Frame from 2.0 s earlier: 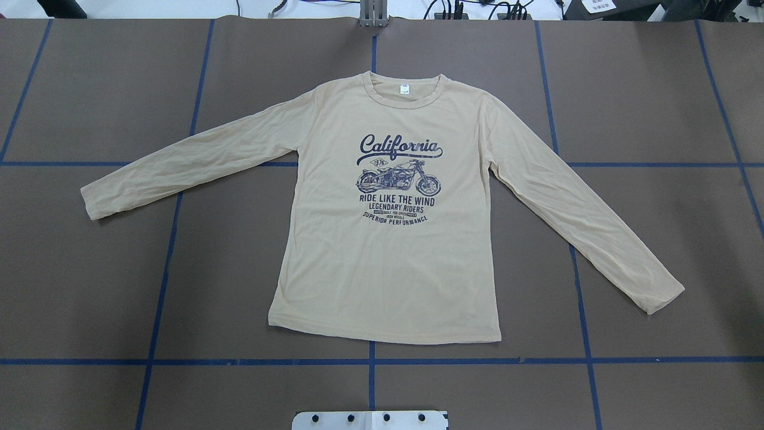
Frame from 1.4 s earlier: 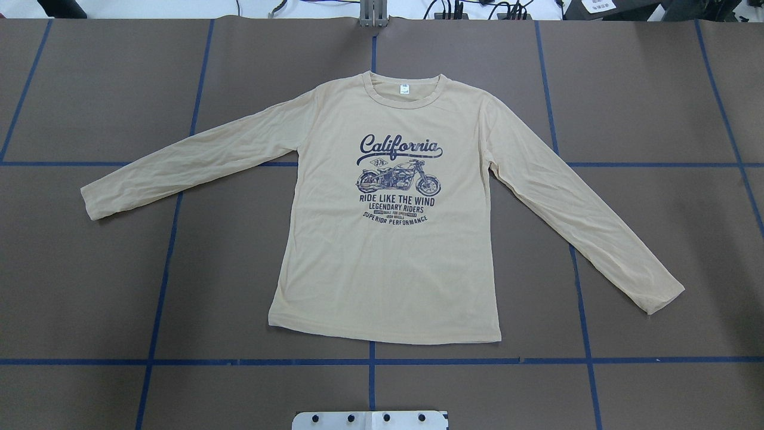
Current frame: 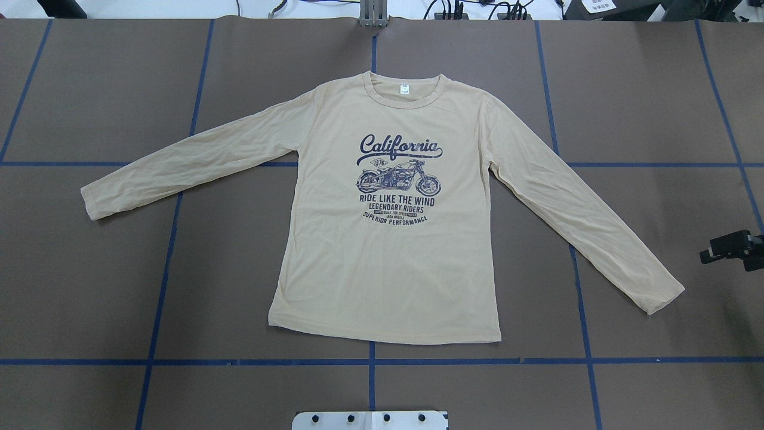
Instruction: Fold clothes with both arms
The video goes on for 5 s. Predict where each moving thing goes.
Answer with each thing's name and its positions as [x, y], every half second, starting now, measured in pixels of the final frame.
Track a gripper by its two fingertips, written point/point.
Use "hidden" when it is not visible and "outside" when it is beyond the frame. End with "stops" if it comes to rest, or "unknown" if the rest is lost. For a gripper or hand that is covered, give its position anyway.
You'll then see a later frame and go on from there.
robot's right gripper: [703, 258]/[744, 265] [679, 263]/[718, 276] [667, 270]/[704, 284] [666, 275]/[703, 288] [666, 284]/[701, 295] [681, 296]/[686, 298] [689, 300]/[689, 300] [686, 298]/[687, 298] [670, 288]/[696, 297] [672, 288]/[692, 295] [681, 291]/[681, 291]

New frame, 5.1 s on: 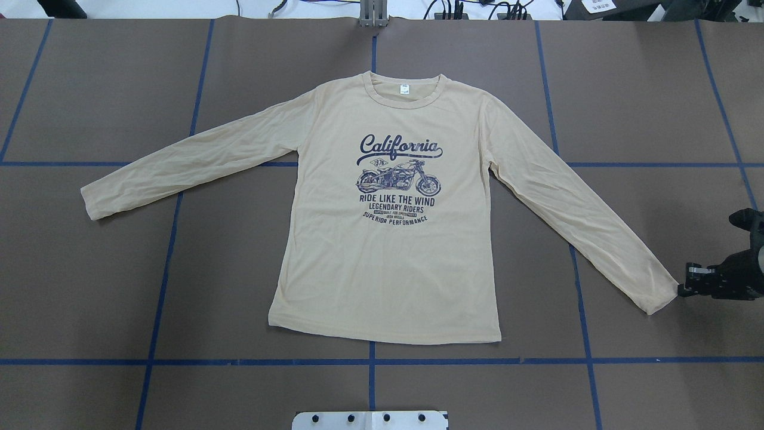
cream long-sleeve shirt: [393, 208] [393, 208] [385, 206] [376, 203] [363, 203] stops
robot's left gripper: outside outside outside outside outside outside outside outside outside/[38, 165] [40, 174]/[74, 179] [68, 186]/[87, 189]
robot's right gripper: [681, 291]/[681, 291] [680, 283]/[680, 283] [632, 217]/[632, 217] [535, 128]/[535, 128] [398, 82]/[398, 82] [308, 79]/[308, 79] [268, 94]/[276, 98] [248, 73]/[290, 98] [365, 85]/[404, 113] [487, 103]/[526, 126] [515, 111]/[556, 134]

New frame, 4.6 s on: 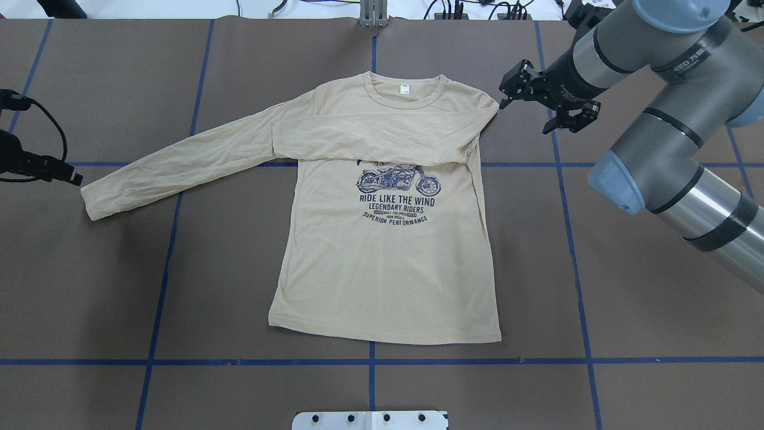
cream long-sleeve shirt: [358, 205] [358, 205] [358, 205] [360, 205] [367, 206] [379, 208] [386, 210] stops
robot's left gripper: [51, 178]/[81, 182] [72, 189]/[89, 192] [79, 192]/[93, 195] [93, 189]/[93, 189] [159, 146]/[159, 146] [292, 104]/[293, 104] [415, 86]/[416, 86] [459, 112]/[459, 112] [479, 119]/[480, 118] [485, 122]/[507, 101] [431, 152]/[472, 121]
robot's right gripper: [503, 107]/[543, 129] [515, 111]/[557, 134] [516, 111]/[557, 134] [519, 109]/[561, 132] [554, 114]/[596, 136] [605, 138]/[649, 153] [624, 154]/[669, 166] [634, 163]/[680, 173] [638, 167]/[683, 177] [632, 165]/[678, 176] [563, 192]/[603, 214]

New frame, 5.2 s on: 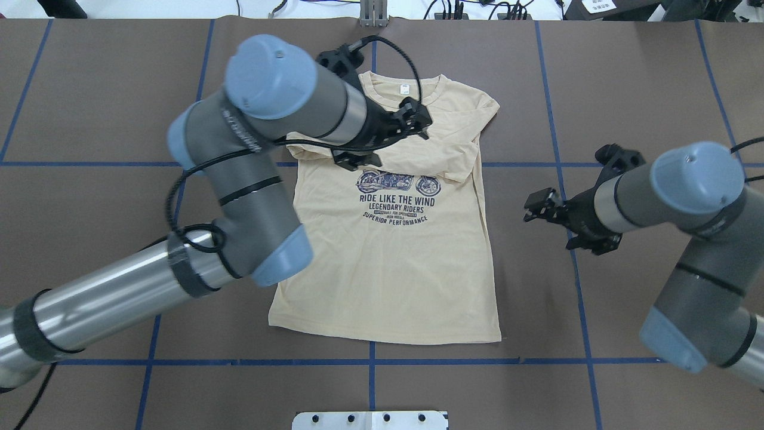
robot's left gripper: [381, 159]/[424, 135] [303, 169]/[345, 150] [294, 173]/[335, 154] [293, 173]/[335, 154] [293, 173]/[335, 154] [290, 176]/[331, 157] [265, 248]/[308, 232] [255, 309]/[296, 295] [264, 323]/[297, 311] [271, 326]/[300, 316] [273, 325]/[297, 317]
robot's right gripper: [529, 219]/[568, 243] [493, 293]/[529, 323] [487, 318]/[522, 350] [485, 327]/[518, 357] [488, 330]/[510, 351] [498, 339]/[499, 339] [510, 341]/[511, 342] stops

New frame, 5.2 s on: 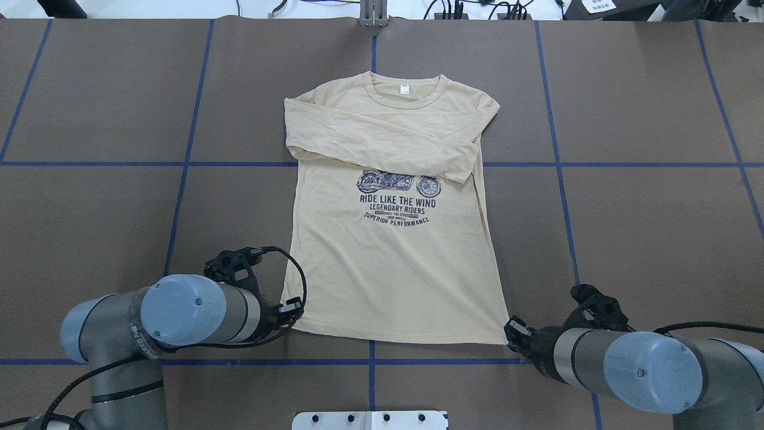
cream long-sleeve shirt: [392, 211] [391, 214] [390, 239] [390, 270] [392, 257] [391, 224] [388, 198] [386, 191] [384, 185] stops
robot's left gripper: [278, 324]/[294, 318] [276, 321]/[277, 321] [264, 354]/[265, 354] [262, 392]/[263, 392] [287, 368]/[287, 368] [293, 247]/[294, 246] [285, 168]/[285, 167] [284, 143]/[284, 142] stops
robot's right gripper: [513, 343]/[513, 343] [513, 343]/[513, 343] [522, 370]/[522, 370] [529, 398]/[529, 399] [536, 374]/[536, 374] [520, 264]/[520, 264] [505, 181]/[505, 181] [502, 160]/[502, 160] [487, 144]/[487, 145] [485, 134]/[485, 134] [482, 129]/[482, 129]

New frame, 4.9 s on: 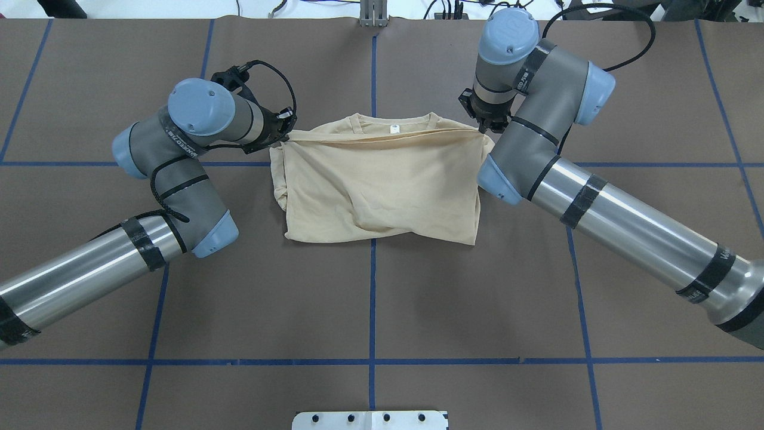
cream long-sleeve shirt: [382, 180] [382, 180] [382, 180] [382, 180] [382, 180] [382, 180] [382, 180] [382, 181] [410, 226] [444, 279] [445, 282]
robot's left gripper: [285, 138]/[286, 137] [285, 137]/[286, 136] [276, 127]/[289, 118] [255, 109]/[269, 100] [243, 109]/[257, 100] [232, 107]/[246, 98] [214, 108]/[228, 100] [208, 110]/[223, 102] [211, 111]/[225, 103] [225, 120]/[239, 112] [252, 166]/[268, 156]
robot's right gripper: [483, 130]/[483, 130] [481, 124]/[481, 125] [472, 118]/[487, 128] [477, 150]/[497, 165] [463, 203]/[482, 225] [463, 224]/[481, 244] [467, 232]/[474, 240] [472, 234]/[472, 234] [486, 311]/[486, 311] [515, 417]/[519, 421] [489, 379]/[524, 413]

